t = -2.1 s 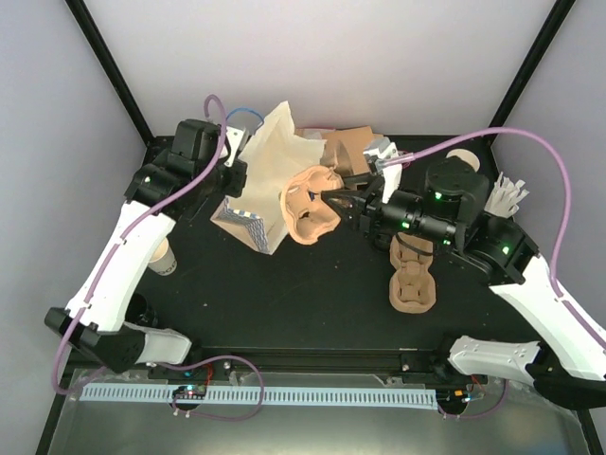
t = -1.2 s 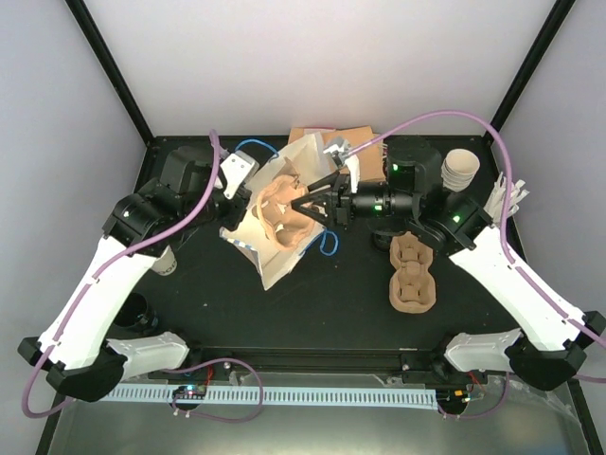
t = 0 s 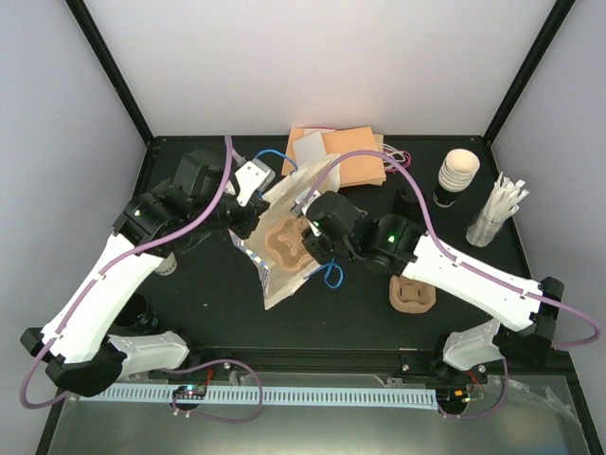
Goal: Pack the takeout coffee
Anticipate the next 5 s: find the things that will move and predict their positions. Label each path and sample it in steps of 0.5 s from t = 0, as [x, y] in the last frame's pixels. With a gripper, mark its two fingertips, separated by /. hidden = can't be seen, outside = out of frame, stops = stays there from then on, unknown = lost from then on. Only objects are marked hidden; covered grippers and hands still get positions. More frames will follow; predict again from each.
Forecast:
checkered paper bag with blue handles: [284, 232] [299, 246] [312, 260] [325, 260] [310, 261] [296, 265] [292, 264] [293, 265] [292, 264] [283, 259] [283, 263]
brown pulp cup carrier: [293, 240] [301, 249] [308, 256] [316, 254] [309, 266] [303, 277] [303, 281] [308, 284] [309, 284] [289, 260] [288, 259]
robot's left gripper: [266, 204]/[267, 205] [274, 208]/[275, 209] [288, 223]/[289, 224] [292, 230]/[293, 231] [285, 241]/[287, 242] [270, 240]/[273, 241] [259, 234]/[262, 235] [258, 231]/[261, 233] [263, 230]/[264, 232] [261, 215]/[264, 218] [250, 207]/[272, 228]
robot's right gripper: [305, 233]/[314, 224] [312, 255]/[320, 247] [309, 257]/[317, 249] [316, 257]/[325, 250] [309, 275]/[317, 267] [303, 284]/[311, 275] [294, 297]/[313, 269] [291, 278]/[314, 246] [297, 258]/[323, 229] [309, 277]/[323, 259] [310, 276]/[323, 258]

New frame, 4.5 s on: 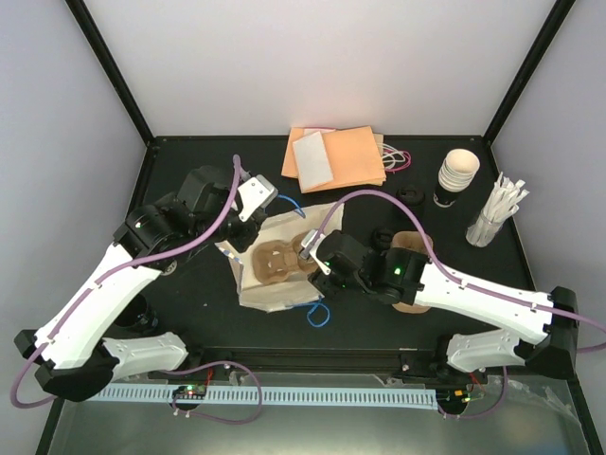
checkered paper bag with blue handles: [282, 259] [283, 264] [285, 269] [285, 269] [287, 269] [291, 272] [293, 272] [299, 271] [308, 270] [311, 287] [315, 292]
brown pulp cup carrier: [288, 258] [288, 259] [289, 260] [289, 260] [291, 259] [295, 260] [296, 259] [302, 256] [316, 251] [325, 280] [329, 271]
robot's left gripper: [261, 214]/[264, 217] [249, 207]/[272, 229] [255, 219]/[276, 242] [256, 221]/[274, 244] [270, 235]/[271, 236] [271, 236]/[271, 237] [273, 236]/[273, 237] [276, 236]/[277, 236] [278, 239]/[278, 240] [282, 246]/[282, 247] [280, 249]/[280, 249]
robot's right gripper: [310, 277]/[323, 259] [310, 276]/[323, 258] [312, 281]/[325, 264] [315, 284]/[328, 267] [320, 288]/[332, 272] [323, 294]/[337, 276] [310, 277]/[322, 263] [304, 281]/[304, 281] [307, 280]/[307, 280] [310, 279]/[310, 279] [316, 293]/[316, 293]

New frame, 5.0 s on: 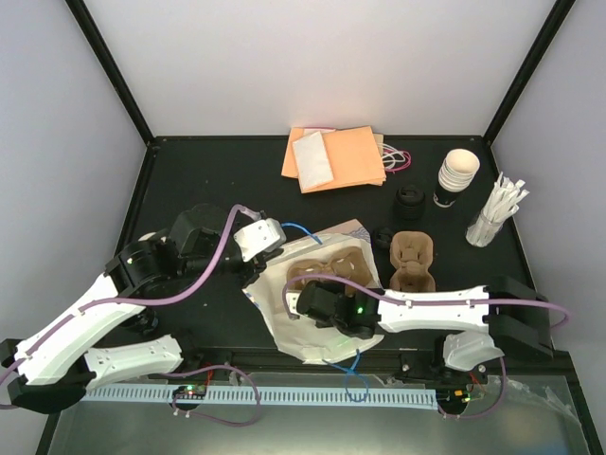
checkered paper bag with blue handles: [315, 292] [321, 299] [324, 293] [316, 293] [309, 298] [314, 299] [322, 302] [325, 300] [329, 300] [328, 302] [324, 298]
brown pulp cup carrier: [329, 271] [327, 278] [327, 280] [323, 280] [316, 279] [317, 280] [323, 284] [325, 285] [328, 285] [326, 287] [321, 287]
robot's left gripper: [280, 249]/[280, 249] [284, 257]/[284, 257] [287, 260]/[287, 260] [280, 247]/[281, 248] [278, 247]/[279, 248] [287, 263]/[287, 265] [290, 266]/[290, 267] [292, 268]/[292, 269] [292, 270]/[292, 270] stops
robot's right gripper: [316, 293]/[316, 293] [304, 294]/[304, 294] [310, 284]/[310, 284] [312, 293]/[312, 293] [307, 300]/[307, 300] [305, 289]/[305, 289] [304, 281]/[304, 281] [315, 285]/[315, 285] [315, 283]/[315, 283] [318, 276]/[318, 276] [333, 280]/[333, 280]

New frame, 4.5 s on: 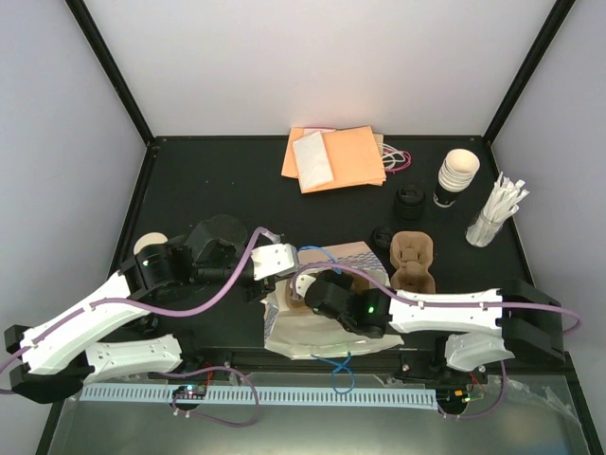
checkered paper bag with blue handles: [329, 302] [324, 299] [320, 295] [310, 286] [282, 261] [255, 236] [234, 216] stops
brown pulp cup carrier: [327, 287] [322, 287] [316, 287] [312, 286] hidden hidden hidden hidden hidden hidden hidden
robot's left gripper: [294, 272]/[295, 273] [295, 273]/[295, 274] [294, 272]/[294, 273] [292, 258]/[292, 259] [267, 225]/[268, 225] [214, 193]/[215, 193] [179, 187]/[215, 182] [165, 192]/[204, 193] [219, 209]/[244, 223] [231, 208]/[254, 226] [231, 208]/[254, 228]
robot's right gripper: [317, 276]/[317, 276] [334, 280]/[334, 280] [327, 278]/[327, 278] [317, 271]/[317, 271] [327, 222]/[331, 217] [364, 188]/[394, 178] [382, 177]/[417, 178] [423, 161]/[448, 170] [439, 157]/[460, 163] [447, 157]/[461, 160] [445, 157]/[454, 159]

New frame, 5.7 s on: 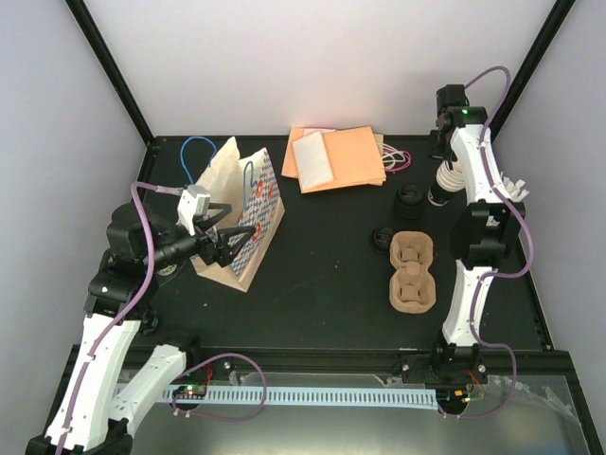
stack of paper cups: [450, 178] [442, 178] [435, 177] [432, 177] [433, 177] [442, 180] [450, 186] [451, 188] [452, 187] [458, 191] [450, 194]
single black paper cup: [453, 171] [444, 170] [437, 170] [433, 169] [433, 168] hidden hidden hidden hidden hidden hidden
robot's right gripper: [448, 156]/[448, 156] [443, 152]/[443, 152] [429, 154]/[430, 154] [421, 157]/[427, 157] [424, 158]/[424, 158] [438, 164]/[439, 164] [446, 168]/[446, 168] [444, 168]/[444, 168] [441, 166]/[442, 166] [444, 178]/[444, 178] [440, 179]/[441, 179]

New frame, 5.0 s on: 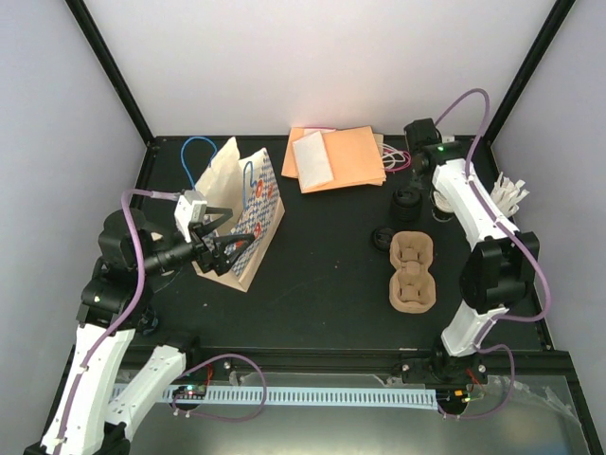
brown pulp cup carrier: [412, 272] [412, 272] [412, 272] [412, 272] [412, 272] [412, 272] [412, 272] [412, 272] [413, 273] [424, 278] [434, 283]
stack of paper cups: [450, 194] [448, 200] [447, 205] stops
single black paper cup: hidden hidden hidden [409, 188] [356, 245] [339, 258] [333, 258] stops
robot's left gripper: [232, 211]/[254, 236] [231, 212]/[253, 237] [232, 213]/[253, 237] [247, 216]/[265, 239] [256, 215]/[278, 236] stops
robot's right gripper: [440, 181]/[440, 181] [436, 185]/[436, 185] [441, 178]/[441, 178] [388, 166]/[389, 166] [340, 246]/[340, 245] [314, 260]/[322, 253] [310, 252]/[330, 236] [356, 223]/[378, 218] [381, 246]/[381, 246] [409, 267]/[409, 267] [383, 245]/[393, 245]

